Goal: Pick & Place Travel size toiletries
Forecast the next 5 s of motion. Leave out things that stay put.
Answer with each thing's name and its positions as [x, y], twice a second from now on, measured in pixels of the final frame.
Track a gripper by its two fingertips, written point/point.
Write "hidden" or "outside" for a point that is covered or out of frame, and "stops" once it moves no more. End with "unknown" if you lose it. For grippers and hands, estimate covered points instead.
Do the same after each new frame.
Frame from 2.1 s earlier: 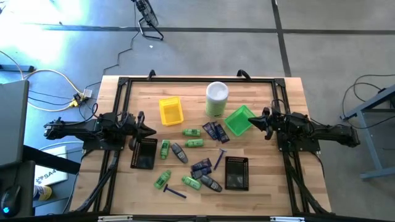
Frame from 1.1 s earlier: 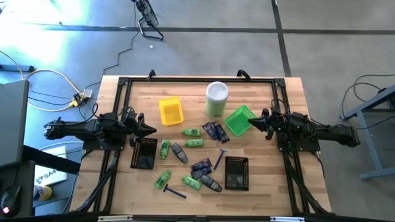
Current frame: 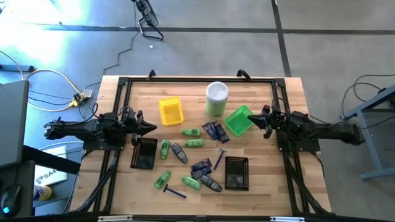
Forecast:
robot's right gripper: [247, 117]/[247, 117] [244, 117]/[244, 117] [237, 117]/[237, 117] [225, 118]/[225, 118] [210, 118]/[210, 118] [205, 132]/[205, 132] [207, 143]/[207, 143] [215, 157]/[215, 157] [218, 171]/[218, 171] [223, 171]/[223, 171] [227, 170]/[227, 170]

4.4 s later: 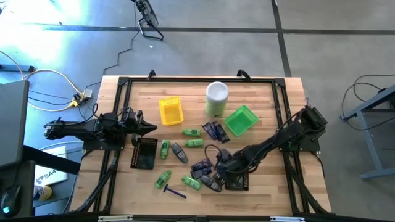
black mesh tray: [236, 173] [240, 174] [244, 175] stops
robot's right gripper: [222, 172]/[222, 172] [226, 169]/[226, 169] [229, 173]/[229, 173] [221, 170]/[221, 170] [219, 165]/[219, 165] [216, 160]/[216, 160] [215, 159]/[215, 154] [217, 163]/[214, 152] [221, 163]/[218, 154] [222, 164]/[218, 156] [221, 166]/[218, 159]

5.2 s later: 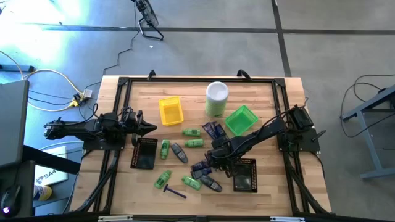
blue disposable razor: [220, 158] [218, 159] [215, 159] [213, 158] [213, 145] [215, 126] [219, 122] [219, 125] [222, 137] [229, 152] [235, 167]
robot's right gripper: [221, 165]/[218, 159] [220, 163]/[219, 160] [221, 161]/[220, 160] [220, 159]/[220, 158] [215, 145]/[215, 143] [217, 125]/[218, 124] [218, 124]/[219, 123] [218, 126]/[219, 125] [225, 141]/[226, 141] [236, 156]/[237, 155] [239, 168]/[240, 168]

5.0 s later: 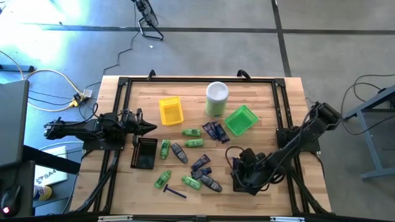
blue disposable razor: [235, 167] [241, 176] [241, 176] hidden hidden hidden hidden hidden [243, 178] stops
robot's right gripper: [239, 168]/[240, 168] [243, 174]/[244, 174] [245, 171]/[246, 171] [243, 170]/[244, 170] [241, 172]/[245, 170] [242, 170]/[244, 169] [227, 164]/[228, 163] [214, 150]/[215, 149] [206, 137]/[207, 136] [205, 130]/[205, 129] [203, 126]/[204, 124]

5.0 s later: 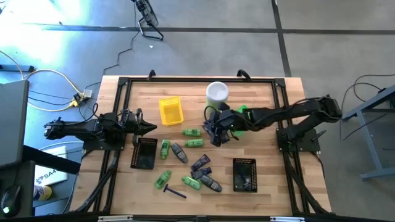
robot's right gripper: [203, 126]/[204, 124] [201, 125]/[202, 123] [200, 130]/[201, 122] [198, 138]/[200, 126] [193, 141]/[195, 130] [192, 145]/[193, 134] [192, 148]/[193, 138] [194, 150]/[195, 141] stops

